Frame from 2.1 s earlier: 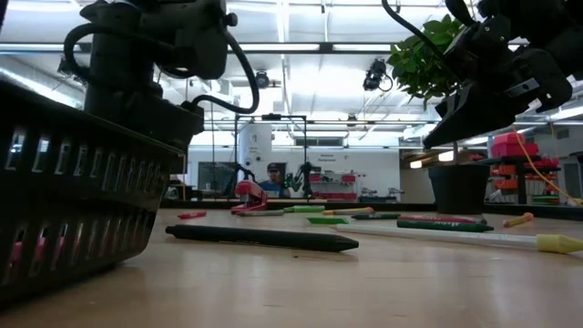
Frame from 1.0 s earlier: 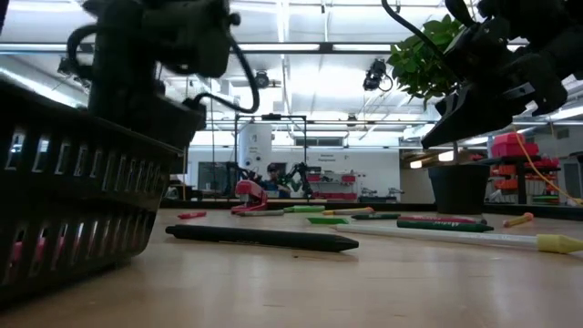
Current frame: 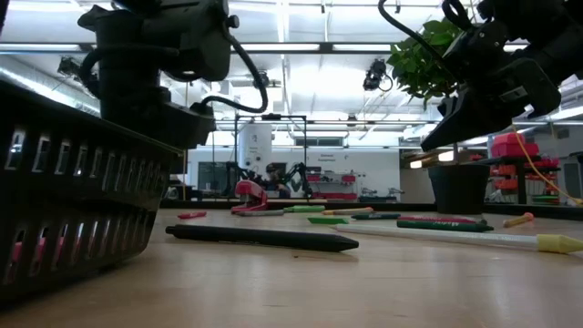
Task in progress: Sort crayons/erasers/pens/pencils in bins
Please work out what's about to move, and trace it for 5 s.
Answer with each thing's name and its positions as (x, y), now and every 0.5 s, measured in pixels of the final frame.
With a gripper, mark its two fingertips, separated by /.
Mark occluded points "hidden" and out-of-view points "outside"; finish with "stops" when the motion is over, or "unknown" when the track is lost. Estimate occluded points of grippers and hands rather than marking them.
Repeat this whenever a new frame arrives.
robot's left gripper: (147, 221)/(133, 226) (135, 209)/(133, 209) (167, 53)/(165, 49) outside (1, 86)/outside (143, 109)/(95, 48) (287, 129)/(284, 123) (302, 190)/(302, 191) (310, 122)/(310, 121) (310, 85)/(310, 83) (303, 67)/(303, 67)
robot's right gripper: (423, 147)/(423, 147) (424, 148)/(424, 148) (420, 141)/(419, 141) (421, 140)/(421, 141) (422, 140)/(422, 141) (426, 139)/(426, 140) (423, 135)/(423, 136) (423, 157)/(420, 160) (385, 162)/(382, 166) (355, 172)/(356, 175) (345, 184)/(346, 184)

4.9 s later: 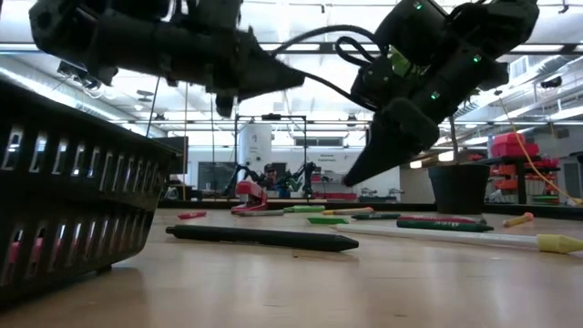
green eraser: (328, 220) (328, 220) (328, 220) (328, 220) (328, 220) (328, 220) (325, 217) (324, 215) (299, 165) (227, 53) (134, 13)
robot's left gripper: (303, 79)/(304, 78) (303, 59)/(304, 56) (304, 55)/(305, 53) (307, 51)/(309, 47) (305, 74)/(307, 72) (293, 92)/(293, 90) (284, 97)/(284, 95) (281, 99)/(281, 96) (266, 111)/(267, 111) (243, 96)/(244, 96) (255, 66)/(255, 66)
robot's right gripper: (345, 183)/(346, 182) (345, 182)/(347, 182) (342, 179)/(346, 179) (345, 183)/(350, 185) (339, 181)/(346, 184) (324, 203)/(330, 200) (325, 227)/(332, 223) (329, 227)/(331, 224) (310, 177)/(310, 177) (235, 34)/(236, 38) outside

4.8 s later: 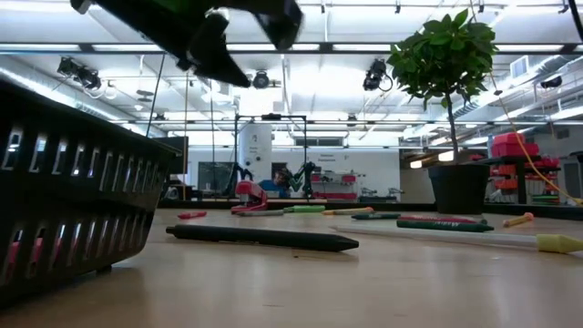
green eraser: (180, 2) (66, 29) (30, 27) (48, 74) (18, 257) stops
robot's left gripper: (249, 84)/(250, 84) (250, 71)/(250, 70) (201, 27)/(201, 26) (191, 9)/(192, 7) (211, 17)/(211, 16) (244, 52)/(245, 51) (262, 27)/(264, 26) (254, 66)/(255, 65) (265, 87)/(265, 87) (278, 98)/(278, 98) (278, 95)/(278, 95)
robot's right gripper: outside (39, 8)/(48, 17) outside/(11, 15) (21, 36)/(44, 55) outside/(58, 66) (262, 34)/(265, 59) (431, 100)/(429, 105) (444, 180)/(446, 180) (441, 187)/(440, 192) (442, 203)/(440, 202) (446, 200)/(445, 200)

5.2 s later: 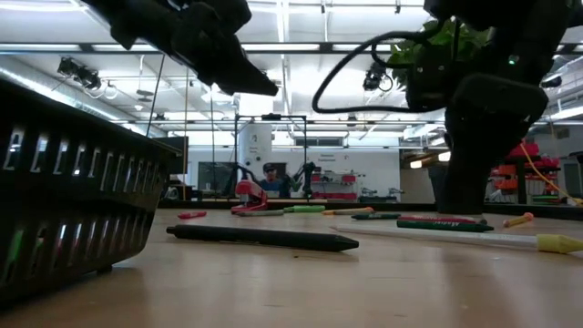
dark green crayon: (445, 226) (445, 226) (445, 226) (445, 226) (445, 226) (445, 226) (443, 226) (441, 225) (451, 198) (468, 153) hidden
robot's left gripper: (277, 91)/(277, 90) (267, 103)/(267, 103) (265, 106)/(265, 105) (253, 101)/(245, 94) (268, 111)/(257, 104) (279, 95)/(269, 88) stops
robot's right gripper: (447, 203)/(447, 203) (447, 207)/(449, 206) (447, 215)/(448, 214) (434, 209)/(435, 207) (439, 210)/(441, 209) (443, 215)/(451, 215) (451, 222)/(457, 221) (454, 234)/(456, 230) (460, 237)/(459, 236) (468, 185)/(467, 187) outside

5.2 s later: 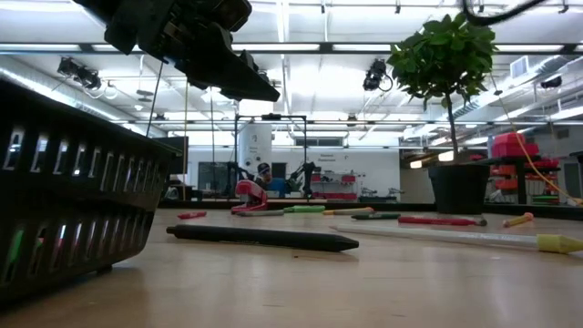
white mechanical pencil with yellow cap: (465, 237) (465, 237) (465, 237) (465, 237) (465, 237) (466, 237) (473, 238) (485, 236) (497, 233) stops
robot's right gripper: outside outside outside outside (475, 143)/(481, 156) (473, 212)/(475, 214) (440, 247)/(445, 245) (439, 244)/(440, 244) (476, 126)/(476, 126) (469, 144)/(476, 147) (482, 214)/(496, 213)

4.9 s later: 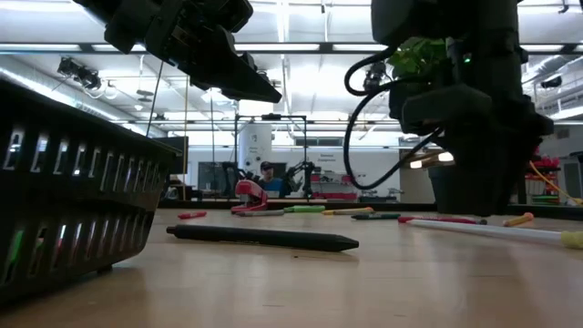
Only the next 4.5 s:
white mechanical pencil with yellow cap: (500, 231) (500, 231) (499, 231) (508, 177) hidden hidden hidden hidden hidden hidden
robot's right gripper: (487, 215)/(501, 214) (472, 231)/(486, 230) (473, 234)/(478, 234) (479, 186)/(484, 188) outside outside outside outside outside outside

